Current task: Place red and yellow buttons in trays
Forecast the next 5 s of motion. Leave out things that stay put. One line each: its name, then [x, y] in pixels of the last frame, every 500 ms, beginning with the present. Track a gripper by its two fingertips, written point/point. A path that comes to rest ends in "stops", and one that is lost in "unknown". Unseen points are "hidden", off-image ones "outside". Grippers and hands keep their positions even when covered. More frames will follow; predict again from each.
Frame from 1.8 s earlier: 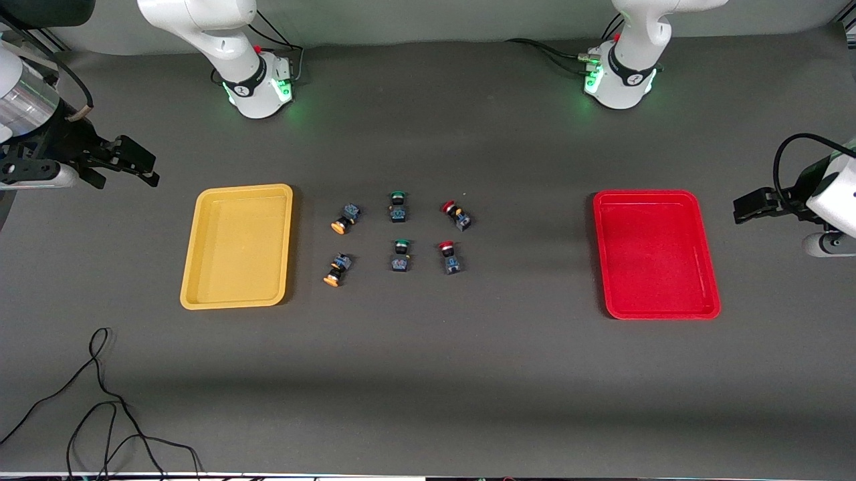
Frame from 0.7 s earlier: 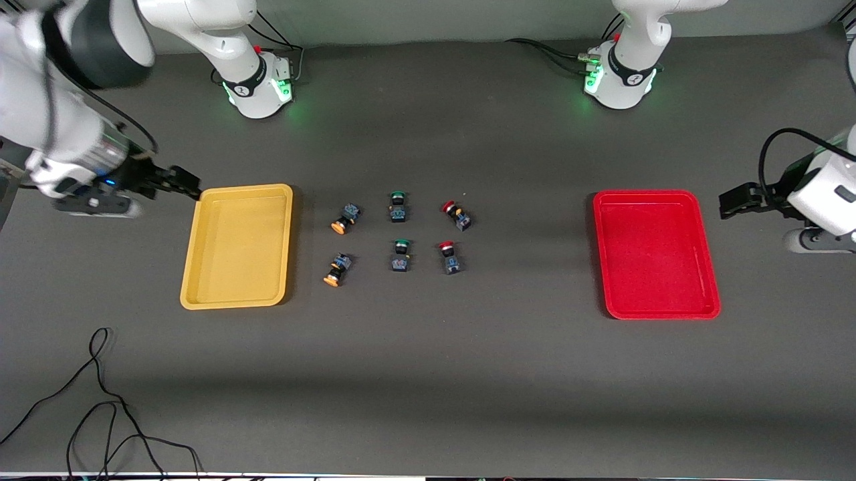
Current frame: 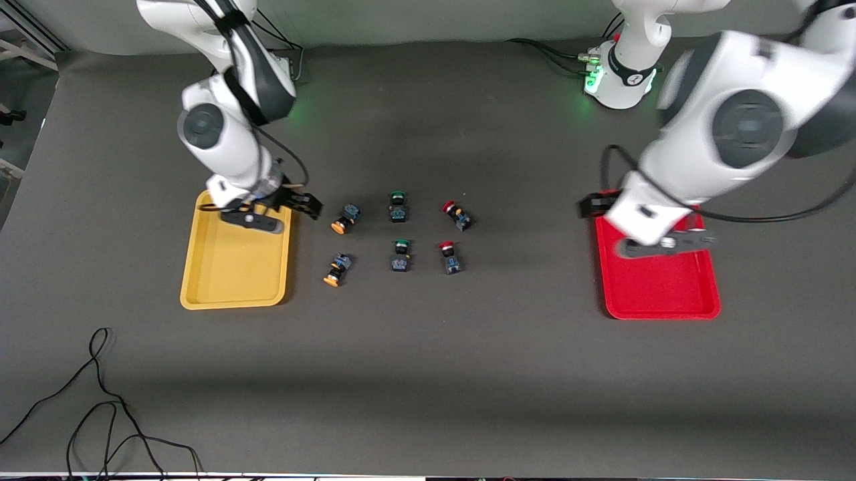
yellow push button: [345, 219] [345, 219] [345, 219] [340, 221] [290, 221] [252, 221] [246, 223] [249, 226] [249, 226] hidden [249, 226]
red push button: [456, 214] [456, 214] hidden hidden hidden hidden [630, 196] [716, 188] [686, 224] [654, 221] [635, 226]
robot's left gripper: [592, 216]/[643, 209] [479, 220]/[518, 206] [451, 231]/[481, 215] [447, 228]/[474, 213] [454, 224]/[465, 218] [490, 224]/[502, 218] [645, 209]/[663, 204] [716, 201]/[735, 199] [676, 231]/[690, 230] [647, 226]/[660, 225] [628, 229]/[646, 226]
robot's right gripper: [279, 209]/[313, 216] [317, 215]/[347, 225] [331, 210]/[359, 221] [341, 215]/[353, 220] [293, 213]/[307, 220] [225, 218]/[238, 222] [238, 218]/[253, 223] [217, 217]/[249, 226] [262, 235]/[297, 248] [317, 263]/[346, 277] [333, 270]/[345, 276]

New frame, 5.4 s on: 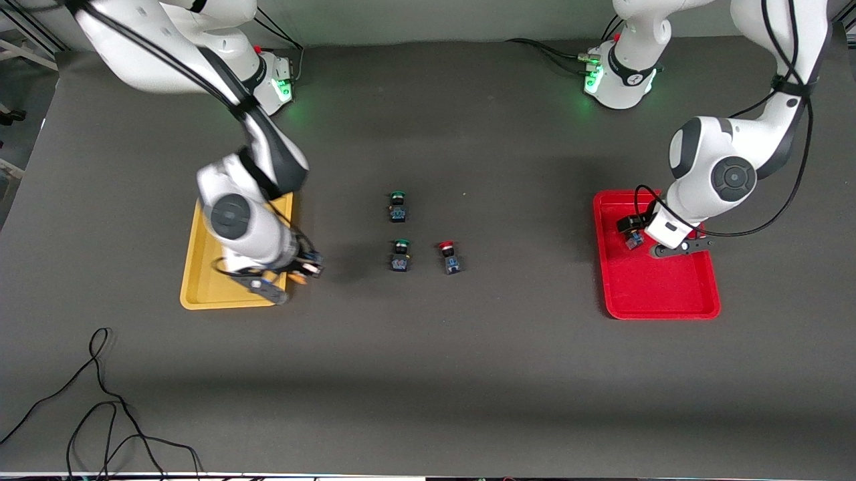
yellow push button: [305, 269] [283, 266] [261, 263] stops
red push button: [449, 258] [449, 258] [449, 258] [449, 258] [449, 258] hidden hidden hidden [674, 191] [686, 206] [701, 228]
robot's left gripper: [624, 230]/[659, 223] [607, 202]/[654, 192] [493, 202]/[537, 189] [439, 228]/[475, 219] [440, 255]/[473, 248] [440, 260]/[469, 254] [447, 263]/[458, 260] [491, 257]/[505, 253] [629, 203]/[647, 200] [713, 204]/[731, 202] [693, 228]/[707, 227]
robot's right gripper: [302, 265]/[313, 271] [234, 259]/[244, 263] [242, 258]/[256, 263] [211, 254]/[243, 265] [152, 218]/[191, 229] [140, 205]/[181, 214] [128, 187]/[169, 196] stops

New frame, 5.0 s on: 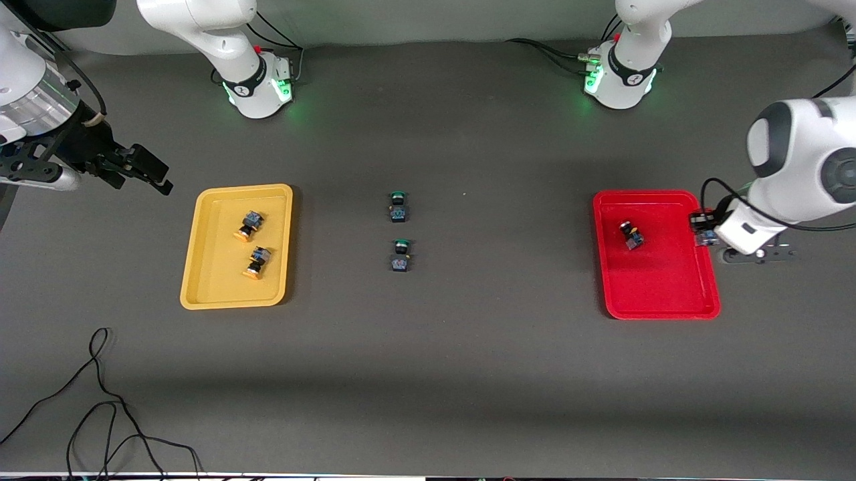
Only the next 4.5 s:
red push button: [702, 227] [684, 235] [667, 244] [659, 247] stops
robot's left gripper: [696, 228]/[711, 227] [673, 242]/[686, 241] [667, 245]/[692, 243] [702, 243]/[746, 239] [735, 212]/[793, 209] [755, 200]/[817, 195] stops

